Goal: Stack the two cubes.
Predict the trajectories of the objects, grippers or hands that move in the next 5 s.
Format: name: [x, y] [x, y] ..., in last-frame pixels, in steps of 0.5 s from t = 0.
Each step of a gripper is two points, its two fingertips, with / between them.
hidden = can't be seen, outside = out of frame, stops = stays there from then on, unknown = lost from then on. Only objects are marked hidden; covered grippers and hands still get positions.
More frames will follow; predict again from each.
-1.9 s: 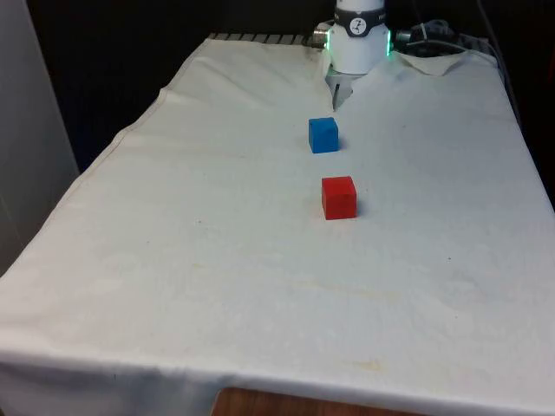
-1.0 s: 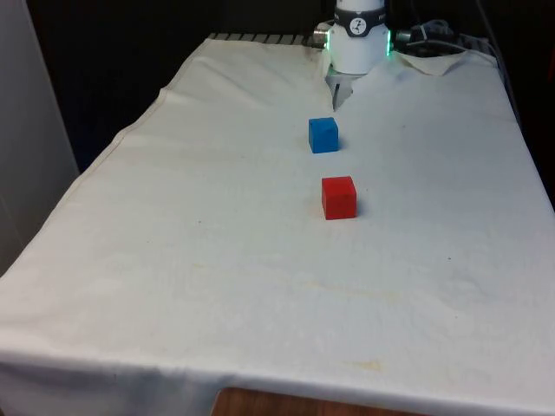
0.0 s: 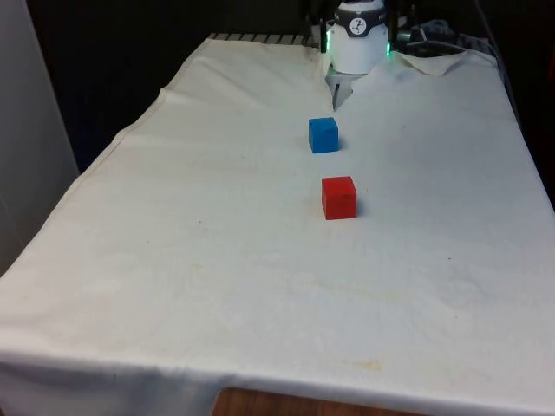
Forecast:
black two-finger gripper: [323, 52]/[392, 49] [317, 80]/[385, 77] [324, 97]/[391, 94] [321, 126]/[387, 123] [322, 150]/[384, 146] [319, 163]/[378, 157] [306, 176]/[365, 170] [303, 189]/[361, 184] [308, 193]/[366, 187] [318, 201]/[375, 194] [325, 206]/[382, 199]

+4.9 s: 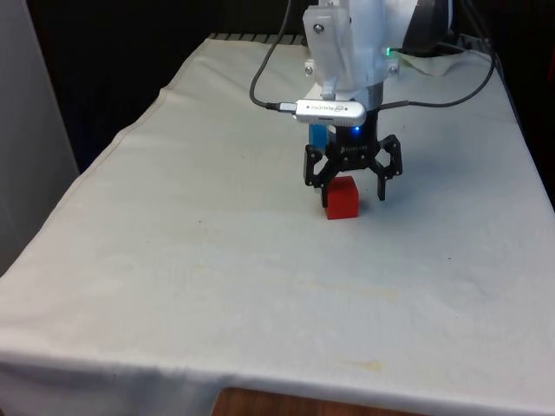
red cube: [342, 198] [342, 198] [342, 198] [348, 197] [353, 195] [352, 171] [350, 147] [351, 132] [352, 119] [354, 105] [343, 93]
black two-finger gripper: [325, 206]/[382, 199] [325, 206]/[382, 199] [325, 206]/[381, 199] [330, 209]/[375, 203] [335, 209]/[371, 204] [333, 185]/[370, 181] [332, 163]/[369, 158] [332, 147]/[369, 142] [334, 133]/[371, 128] [335, 119]/[372, 115] [326, 107]/[360, 103]

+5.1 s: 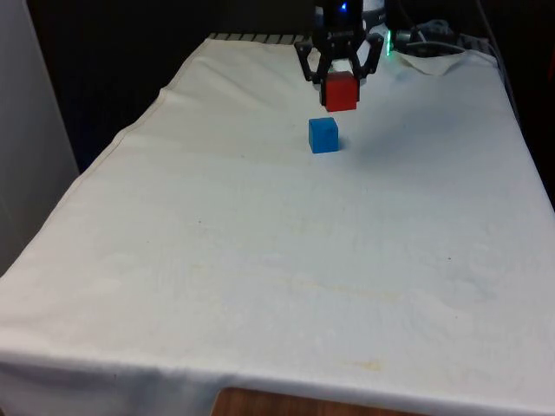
red cube: [341, 91] [338, 82] [335, 80] [333, 85] [331, 94] [331, 107] [330, 112] stops
black two-finger gripper: [323, 105]/[357, 101] [321, 94]/[355, 90] [318, 92]/[351, 88] [317, 97]/[349, 93] [316, 107]/[347, 102] [309, 113]/[349, 109] [305, 113]/[351, 108] [302, 108]/[353, 103] [299, 103]/[352, 97] [298, 89]/[353, 84] [307, 81]/[365, 75]

